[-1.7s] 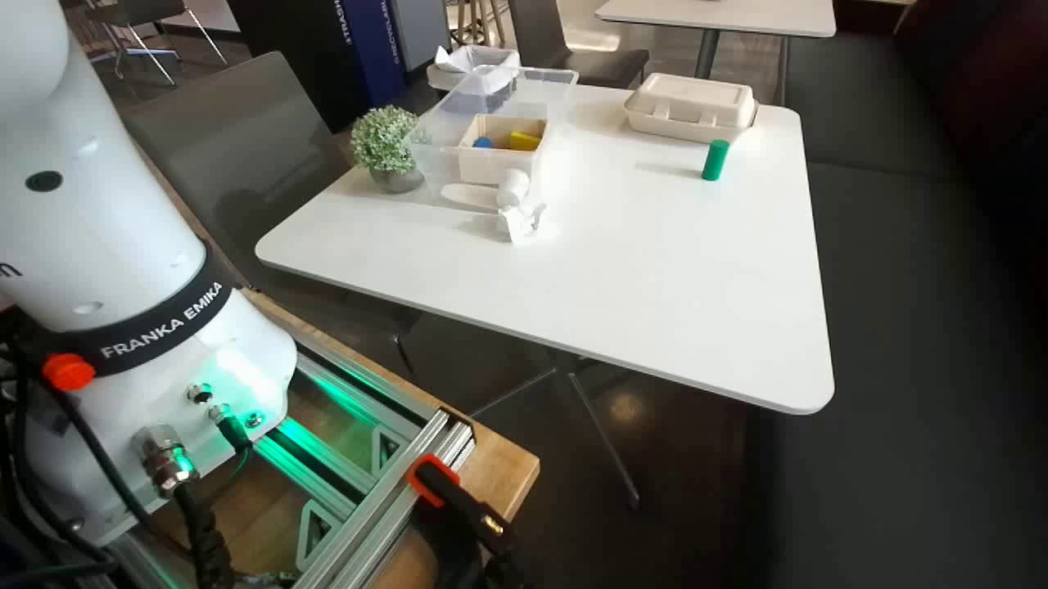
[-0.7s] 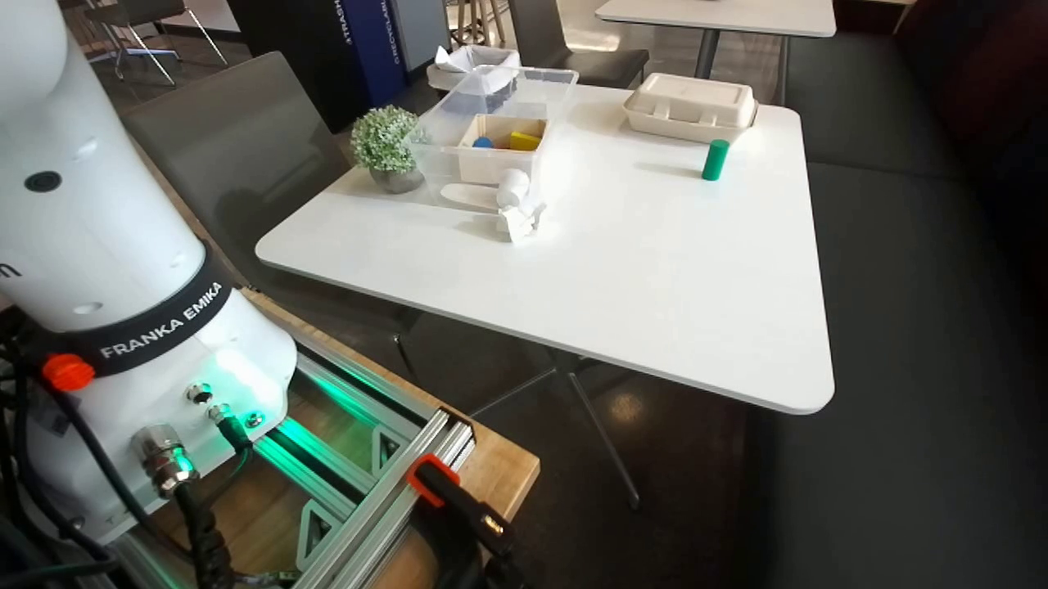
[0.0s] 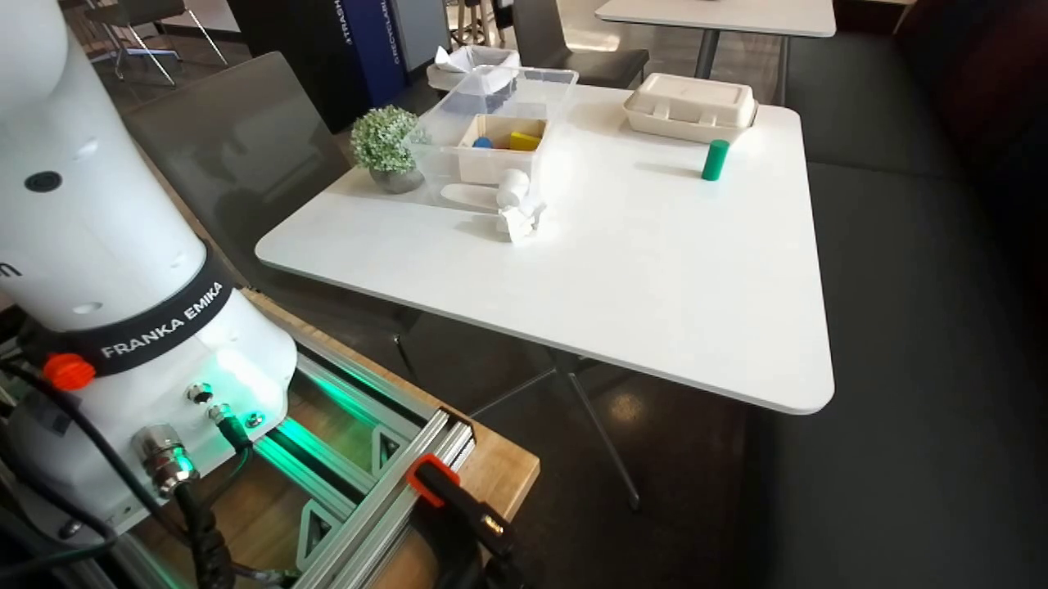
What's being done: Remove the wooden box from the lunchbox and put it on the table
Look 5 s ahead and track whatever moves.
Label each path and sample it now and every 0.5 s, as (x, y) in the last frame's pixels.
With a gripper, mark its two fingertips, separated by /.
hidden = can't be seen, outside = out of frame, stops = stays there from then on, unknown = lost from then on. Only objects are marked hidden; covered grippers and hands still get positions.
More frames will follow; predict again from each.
wooden box: (501, 149) (501, 149) (501, 149) (501, 149) (501, 149) (503, 149) (508, 146) (502, 126) (496, 96) (493, 43) (498, 39)
gripper: (506, 28)/(475, 9) (527, 80)/(517, 56) (530, 72)/(519, 48) (532, 99)/(523, 75) (536, 118)/(526, 94) (533, 131)/(528, 115) (525, 127)/(524, 124) (511, 115)/(510, 113) (511, 74)/(510, 73) (512, 25)/(511, 25) (511, 26)/(511, 25)

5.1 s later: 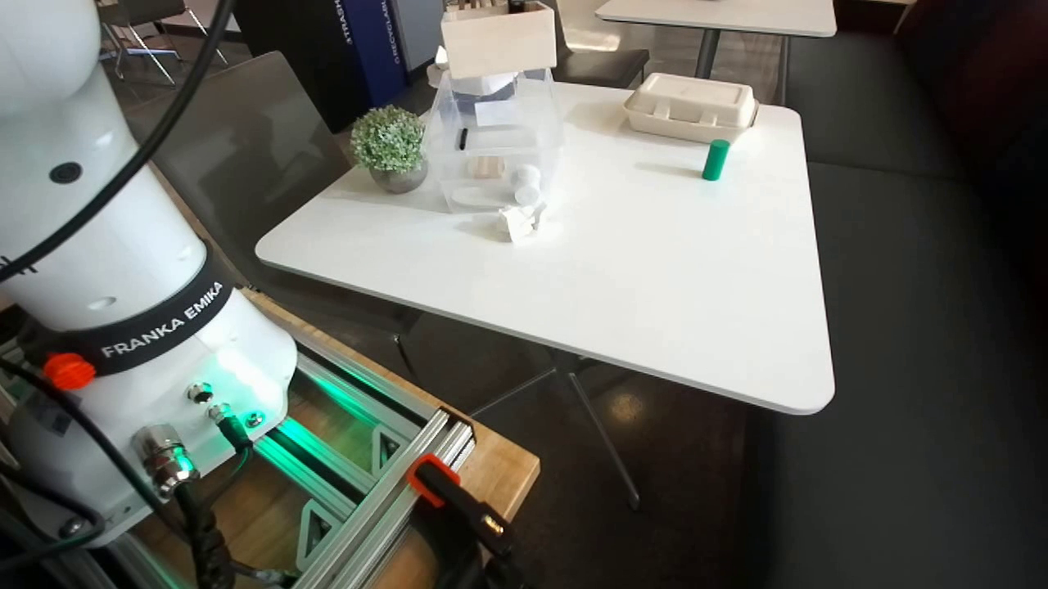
wooden box: (499, 39) (605, 14) (636, 8) (699, 11) (767, 30) (787, 57) (798, 91) (810, 124) (816, 157) (805, 182) (791, 187)
gripper: (518, 25)/(518, 25) outside outside outside outside (802, 16)/(802, 14) (822, 41)/(822, 39) (847, 85)/(847, 83) (851, 132)/(851, 129) (841, 158)/(842, 156) (823, 167)/(824, 165)

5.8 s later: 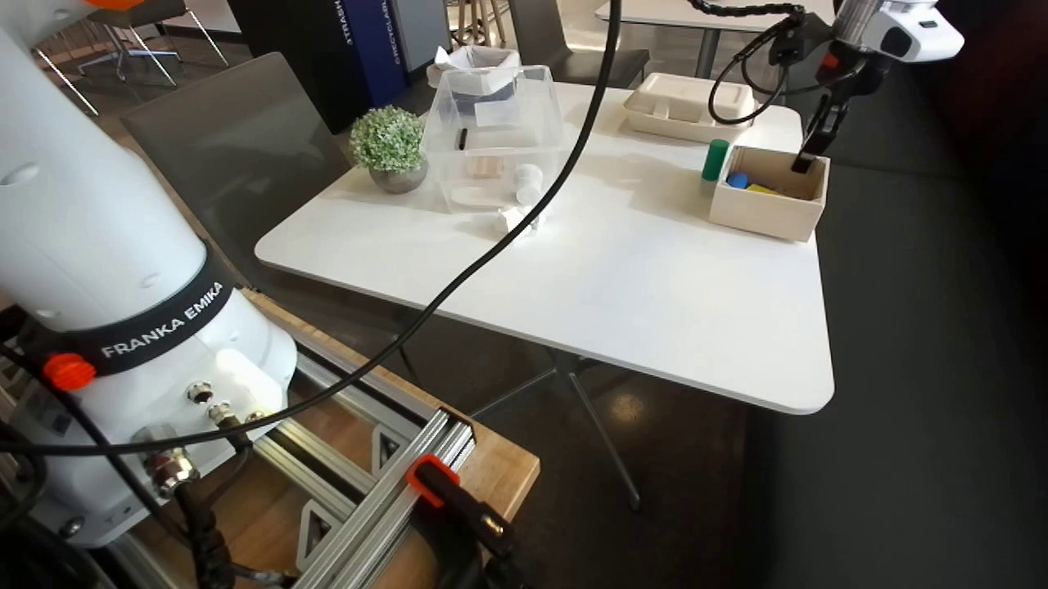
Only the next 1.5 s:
gripper: (800, 172)/(801, 171) (795, 174)/(795, 173) (791, 174)/(790, 168) (787, 109)/(775, 92)

